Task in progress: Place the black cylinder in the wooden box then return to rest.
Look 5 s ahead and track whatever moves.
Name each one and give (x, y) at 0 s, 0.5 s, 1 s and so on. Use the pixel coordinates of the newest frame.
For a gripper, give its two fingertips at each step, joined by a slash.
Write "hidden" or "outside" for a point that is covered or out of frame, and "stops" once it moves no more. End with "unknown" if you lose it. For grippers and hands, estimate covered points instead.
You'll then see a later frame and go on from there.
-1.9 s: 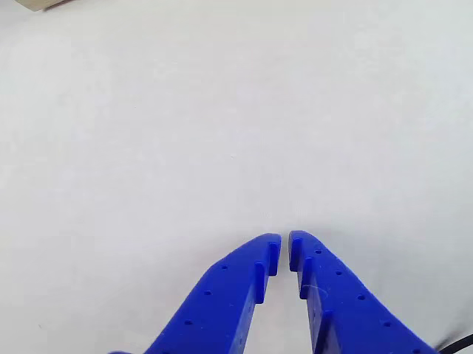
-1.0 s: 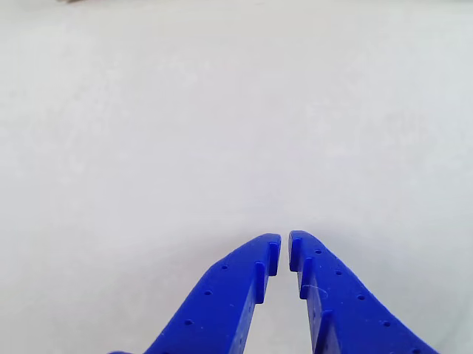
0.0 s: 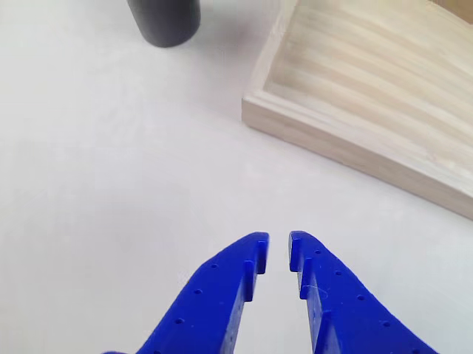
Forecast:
black cylinder: (163, 3) (175, 59) (183, 118) (199, 152) (206, 179) (192, 195) (192, 209) (206, 229) (216, 237) (223, 241) (230, 245)
blue gripper: (266, 235)/(292, 233) (170, 227)/(292, 233) (144, 228)/(292, 233) (141, 228)/(292, 233) (131, 229)/(292, 233) (131, 229)/(292, 233) (131, 229)/(292, 233) (131, 229)/(292, 233) (139, 228)/(292, 233) (149, 228)/(292, 233) (157, 228)/(292, 233)

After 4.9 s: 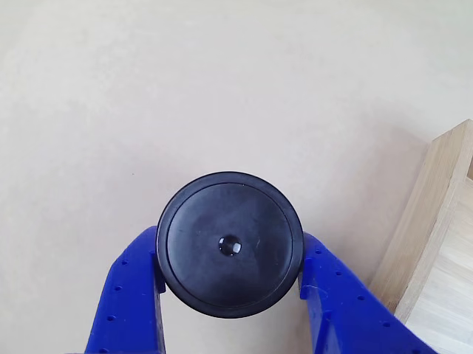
black cylinder: (230, 245) (230, 244) (230, 244) (230, 244) (230, 244) (230, 244) (230, 244) (230, 244) (230, 244) (228, 247) (212, 254)
blue gripper: (157, 228)/(292, 233) (157, 228)/(292, 233) (157, 228)/(292, 233) (157, 228)/(292, 233) (157, 228)/(292, 233) (157, 228)/(292, 233) (157, 228)/(292, 233) (157, 228)/(292, 233) (157, 228)/(292, 233) (156, 228)/(292, 233) (133, 229)/(292, 233)

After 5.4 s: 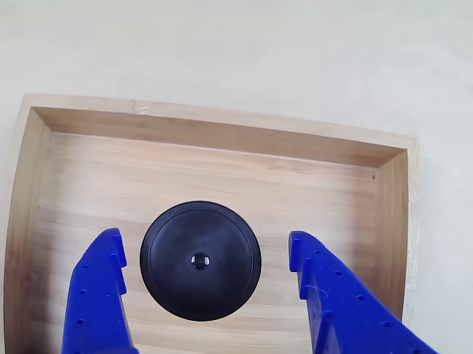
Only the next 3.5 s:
black cylinder: (200, 260) (214, 223) (241, 160) (239, 88) hidden hidden hidden hidden
blue gripper: (115, 230)/(292, 233) (119, 230)/(292, 233) (168, 229)/(292, 233) (262, 233)/(292, 233) (269, 235)/(292, 233) (276, 236)/(293, 233) stops

